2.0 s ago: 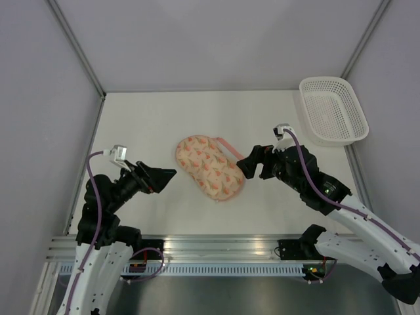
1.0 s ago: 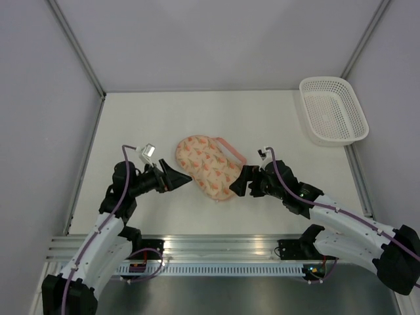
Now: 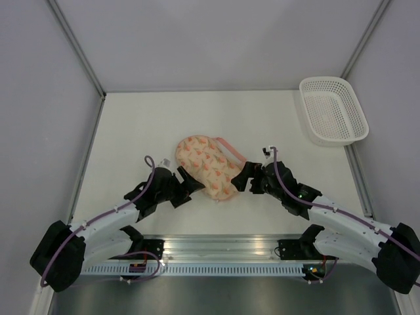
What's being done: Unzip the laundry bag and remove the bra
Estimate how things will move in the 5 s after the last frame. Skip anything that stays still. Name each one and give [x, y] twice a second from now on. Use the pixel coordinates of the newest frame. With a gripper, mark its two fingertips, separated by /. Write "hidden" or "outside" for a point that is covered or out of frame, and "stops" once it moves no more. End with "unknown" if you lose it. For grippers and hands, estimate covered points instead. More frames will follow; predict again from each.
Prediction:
peach floral laundry bag: [210, 167] [210, 167] [209, 166] [209, 165] [209, 165] [207, 162] [207, 152] [210, 149] [212, 149] stops
robot's left gripper: [191, 197]/[203, 185] [192, 201]/[203, 188] [196, 200]/[206, 187] [206, 187]/[213, 172] [207, 187]/[209, 182] [209, 185]/[209, 185] [210, 163]/[210, 163] [211, 159]/[211, 159] [215, 156]/[215, 156] stops
robot's right gripper: [232, 180]/[250, 181] [234, 177]/[234, 177] [223, 182]/[223, 182] [222, 182]/[222, 182] [223, 181]/[223, 181] [222, 184]/[222, 184] [229, 169]/[234, 169] [233, 177]/[240, 177] [227, 181]/[235, 179] [227, 175]/[235, 173] [225, 175]/[233, 173]

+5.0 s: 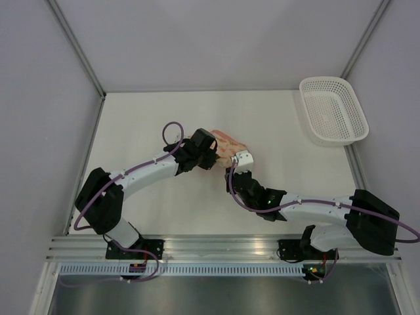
peach floral laundry bag: [215, 148] [216, 149] [216, 150] [217, 151] [214, 154] [210, 157] [214, 163] [217, 169] [220, 170] [227, 167] [225, 170]
robot's left gripper: [218, 157]/[218, 157] [219, 158]/[219, 158] [218, 160]/[218, 160] [218, 159]/[218, 159] [209, 167]/[209, 166] [203, 169]/[203, 168] [205, 173]/[205, 173] [203, 179]/[203, 179] [205, 176]/[205, 176] [203, 173]/[212, 166] [181, 167]/[194, 160]
robot's right gripper: [225, 175]/[233, 173] [226, 171]/[228, 170] [230, 170]/[230, 170] [236, 171]/[236, 171] [239, 176]/[239, 176] [236, 181]/[236, 181] [241, 184]/[241, 184] [245, 183]/[245, 183] [246, 183]/[246, 183] [248, 182]/[248, 182] [246, 188]/[246, 188]

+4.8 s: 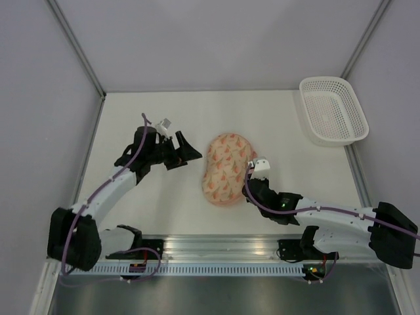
peach floral laundry bag: [228, 169] [217, 174] [206, 178] [207, 178] [205, 176] [200, 169] [193, 159] [193, 157] [203, 158] [213, 160] [217, 162]
robot's left gripper: [188, 162]/[201, 156] [172, 192]/[184, 182] [175, 203]/[183, 187] [173, 204]/[179, 185] [183, 183]/[184, 181] [180, 175]/[180, 175] [174, 165]/[174, 165] [169, 161]/[169, 161] [176, 161]/[176, 161] [187, 159]/[187, 159] [188, 148]/[195, 132]
robot's right gripper: [248, 185]/[248, 185] [221, 196]/[221, 196] [191, 196]/[191, 196] [190, 196]/[190, 196] [190, 196]/[190, 196] [201, 186]/[201, 186] [219, 178]/[219, 178] [236, 172]/[236, 172] [244, 176]/[244, 176] [242, 185]/[242, 185] [239, 191]/[239, 191]

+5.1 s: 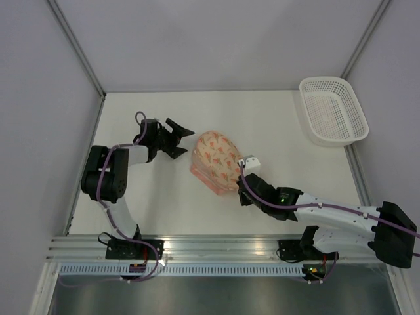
peach floral laundry bag: [217, 162] [219, 159] [213, 158] [217, 153] [207, 149] [207, 149] [213, 150] [216, 148] [216, 149] [215, 147] [222, 140]
robot's left gripper: [187, 149]/[194, 133] [195, 177]/[202, 161] [208, 193]/[217, 176] [218, 174]/[218, 174] [202, 162]/[202, 162] [197, 162]/[197, 162] [204, 164]/[204, 164] [206, 162]/[206, 162] [207, 162]/[207, 162] [208, 161]/[208, 161] [214, 153]/[214, 153]
robot's right gripper: [239, 191]/[239, 191] [224, 191]/[224, 191] [211, 187]/[211, 187] [215, 184]/[215, 184] [223, 181]/[223, 181] [234, 182]/[234, 182] [214, 189]/[219, 186] [214, 185]/[222, 181] [220, 181]/[220, 181] [219, 180]/[225, 177] [224, 171]/[231, 169]

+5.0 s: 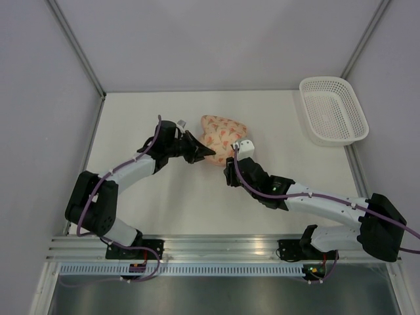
peach floral laundry bag: [222, 140] [222, 142] [222, 142] [222, 141] [219, 146] [212, 156] [208, 160] [211, 168] [213, 168] [207, 167] [208, 167]
robot's left gripper: [214, 153]/[214, 153] [215, 155]/[215, 155] [215, 155]/[215, 155] [214, 154]/[214, 154] [207, 158]/[207, 158] [198, 172]/[198, 172] [194, 177]/[194, 177] [194, 185]/[197, 182] [197, 182]/[208, 170] [181, 182]/[193, 169] [168, 172]/[168, 172]
robot's right gripper: [224, 171]/[231, 169] [226, 168]/[233, 166] [229, 167]/[229, 167] [237, 168]/[237, 168] [239, 172]/[239, 172] [238, 177]/[238, 177] [235, 179]/[239, 178] [239, 177]/[249, 174] [224, 169]/[233, 167] [220, 172]/[229, 169] [225, 171]/[228, 170]

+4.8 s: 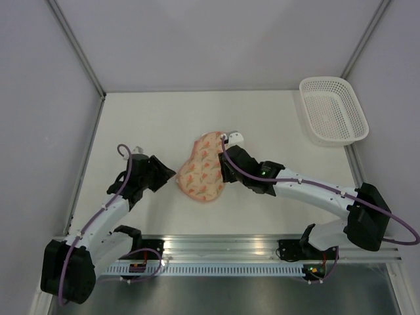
peach floral laundry bag: [205, 167] [213, 166] [221, 165] stops
robot's left gripper: [166, 180]/[174, 172] [172, 177]/[172, 177] [197, 181]/[197, 181] [205, 186]/[205, 186] [208, 185]/[208, 185] [207, 186]/[207, 186] [205, 187]/[205, 187] stops
robot's right gripper: [222, 171]/[229, 169] [227, 171]/[228, 170] [228, 172]/[231, 171] [211, 177]/[219, 174] [200, 177]/[207, 175] [203, 179]/[204, 179] [203, 183]/[203, 183] [206, 181]/[206, 181] [214, 172]/[217, 171] [208, 190]/[216, 187] [211, 193]/[211, 193]

